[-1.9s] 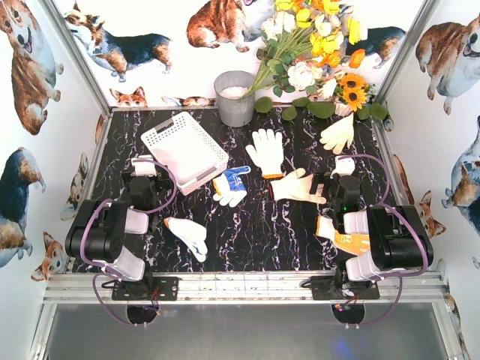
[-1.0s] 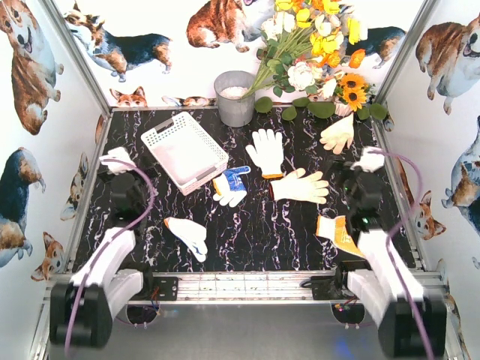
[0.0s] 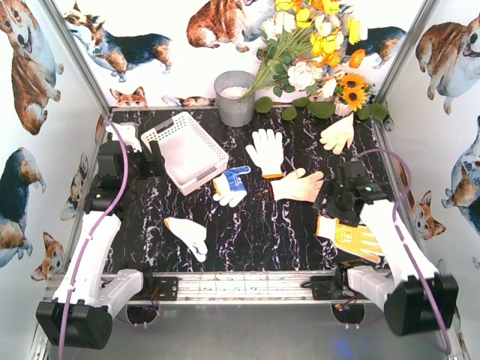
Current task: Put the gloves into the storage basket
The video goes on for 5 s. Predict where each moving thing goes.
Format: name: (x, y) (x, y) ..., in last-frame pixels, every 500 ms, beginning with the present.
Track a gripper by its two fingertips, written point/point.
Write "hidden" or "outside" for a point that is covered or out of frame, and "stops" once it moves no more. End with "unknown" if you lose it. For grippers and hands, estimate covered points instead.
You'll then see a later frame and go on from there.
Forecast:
yellow-palmed work glove: (350, 236) (350, 236) (350, 236) (348, 237) (323, 235) (289, 231) (276, 229) (275, 229) (274, 226) stops
robot's left gripper: (136, 160)/(163, 158) (138, 164)/(165, 162) (141, 164)/(168, 163) (145, 166)/(171, 164) (143, 167)/(169, 165) (146, 167)/(172, 166) (193, 181)/(216, 186) (238, 209)/(249, 213) (247, 222)/(250, 224) (253, 239)/(258, 241) (255, 230)/(266, 235)
robot's right gripper: (316, 210)/(339, 221) (313, 223)/(329, 230) (313, 228)/(326, 233) (314, 233)/(317, 233) (294, 230)/(294, 230) (240, 233)/(250, 231) (253, 227)/(268, 226) (276, 239)/(287, 241) (281, 235)/(286, 236) (283, 225)/(289, 226) (283, 214)/(297, 218)

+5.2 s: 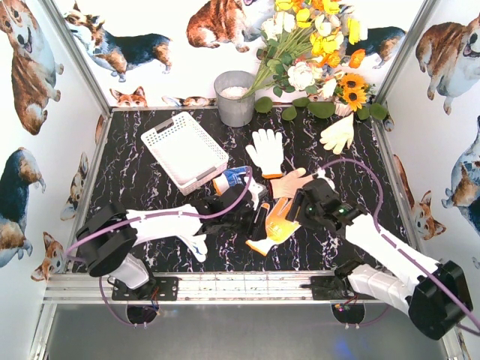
yellow-palmed work glove: (275, 224) (275, 224) (275, 226) (266, 232) (259, 235) (259, 235) (258, 235) (254, 235) stops
robot's left gripper: (255, 231)/(266, 236) (257, 235)/(265, 240) (262, 240)/(267, 243) (258, 252)/(262, 255) (251, 235)/(258, 240) (252, 234)/(258, 237) (248, 238)/(254, 242) (224, 202)/(243, 210) (150, 166)/(176, 165) (146, 170)/(172, 170) (147, 169)/(174, 170)
robot's right gripper: (287, 217)/(301, 222) (284, 229)/(297, 236) (282, 228)/(285, 230) (269, 235)/(271, 236) (266, 231)/(275, 234) (274, 230)/(278, 232) (274, 228)/(278, 230) (284, 201)/(298, 202) (274, 179)/(290, 177) (262, 174)/(275, 173) (266, 174)/(267, 174)

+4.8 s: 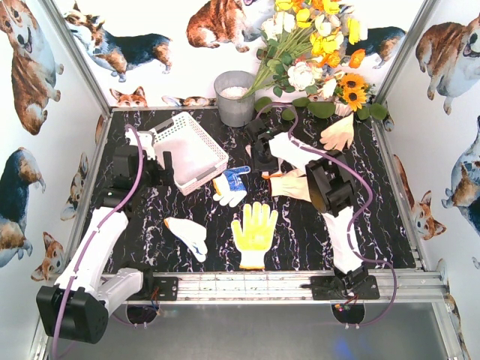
white work glove with orange cuff: (266, 154) (265, 155) (256, 174) (254, 197) (249, 198) (242, 196) (241, 197) (245, 199) (249, 200) (252, 194) (253, 192)
robot's left gripper: (147, 170)/(173, 170) (149, 169)/(175, 170) (177, 159)/(200, 167) (232, 180)/(244, 201) (257, 202)/(262, 214) (249, 191)/(249, 191) (245, 189)/(245, 189) (252, 191)/(252, 191) (256, 194)/(256, 194) (247, 186)/(256, 195) (240, 179)/(254, 196)
robot's right gripper: (260, 174)/(269, 173) (264, 169)/(264, 169) (265, 163)/(265, 163) (264, 191)/(264, 191) (259, 200)/(259, 200) (251, 195)/(266, 194) (263, 170)/(274, 180) (261, 171)/(266, 184) (250, 180)/(251, 186) (254, 184)/(255, 184) (259, 179)/(259, 179)

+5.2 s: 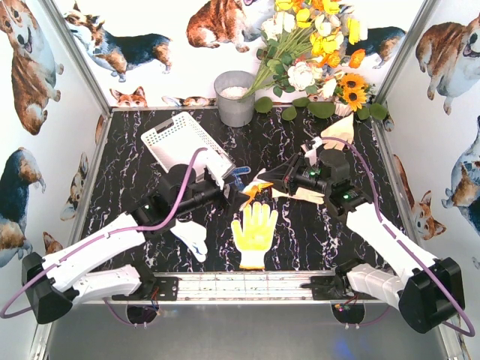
yellow-palmed work glove: (254, 235) (254, 235) (254, 235) (254, 235) (254, 235) (254, 235) (253, 237) (252, 241) stops
white work glove with orange cuff: (253, 191) (252, 189) (254, 192) (257, 196) (260, 201) (259, 209) (258, 214) (256, 221) (255, 227) (254, 228) (253, 232)
robot's left gripper: (238, 181)/(249, 195) (246, 184)/(248, 187) (252, 173)/(252, 173) (258, 178)/(258, 178) (255, 195)/(255, 195) (250, 208)/(250, 208) (248, 214)/(248, 214) (238, 220)/(240, 221) (233, 219)/(238, 224) (228, 222)/(232, 225) (227, 217)/(234, 221)
robot's right gripper: (259, 177)/(259, 178) (260, 175)/(261, 175) (267, 178)/(267, 178) (270, 188)/(270, 189) (267, 203)/(268, 203) (266, 215)/(266, 215) (262, 224)/(263, 224) (258, 236)/(258, 237) (257, 241)/(257, 241) (256, 240)/(257, 241) (257, 243)/(263, 250)

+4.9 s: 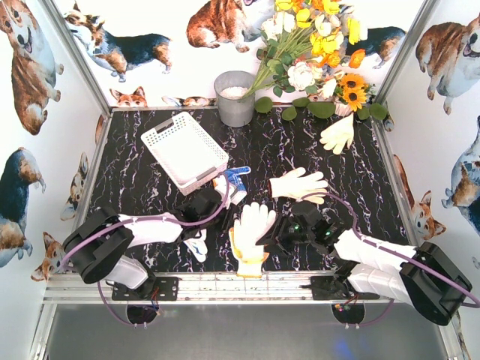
yellow-palmed work glove: (251, 244) (251, 244) (251, 244) (251, 244) (251, 244) (251, 244) (253, 245) (256, 248) (258, 250) (259, 247) (257, 238)
white work glove with orange cuff: (253, 232) (253, 232) (253, 233) (253, 233) (253, 233) (253, 234) (254, 236) (258, 240) (259, 243) (261, 240) (259, 230)
robot's left gripper: (228, 218)/(234, 221) (222, 213)/(233, 216) (229, 243)/(239, 243) (236, 264)/(241, 264) (236, 268)/(239, 268) (238, 269)/(238, 269) (241, 270)/(241, 270) (241, 271)/(241, 271) (242, 271)/(243, 271) (247, 267)/(247, 267) (246, 246)/(246, 246)
robot's right gripper: (257, 244)/(262, 249) (260, 247)/(267, 254) (260, 256)/(266, 261) (261, 259)/(266, 263) (260, 260)/(264, 262) (259, 261)/(260, 261) (260, 260)/(261, 260) (263, 268)/(263, 268) (264, 274)/(265, 274) (266, 269)/(266, 269) (266, 244)/(267, 244)

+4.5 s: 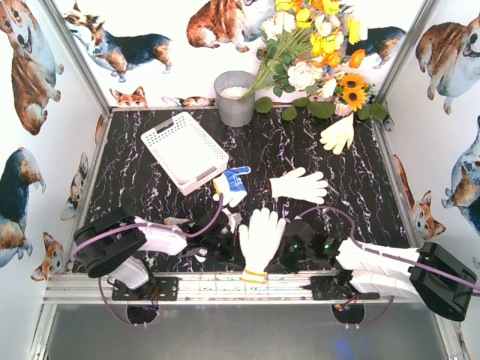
yellow-palmed work glove: (259, 247) (257, 238) (255, 228) stops
white work glove with orange cuff: (261, 240) (259, 230) (257, 220) (257, 218) (257, 218) (256, 223) stops
robot's left gripper: (247, 267)/(247, 267) (246, 246)/(246, 246) (238, 252)/(240, 251) (243, 253)/(243, 253) (243, 253)/(243, 253) (243, 253)/(243, 253) (243, 253)/(243, 253) (242, 253)/(242, 253) (239, 253)/(242, 252) (217, 245)/(232, 244) (224, 225)/(235, 225)
robot's right gripper: (266, 269)/(266, 269) (266, 244)/(267, 244) (264, 244)/(264, 244) (263, 244)/(263, 244) (262, 243)/(262, 244) (260, 249)/(260, 250) (264, 255)/(265, 255) (260, 250)/(260, 250) (259, 249)/(259, 249) (254, 236)/(268, 241) (272, 209)/(288, 215)

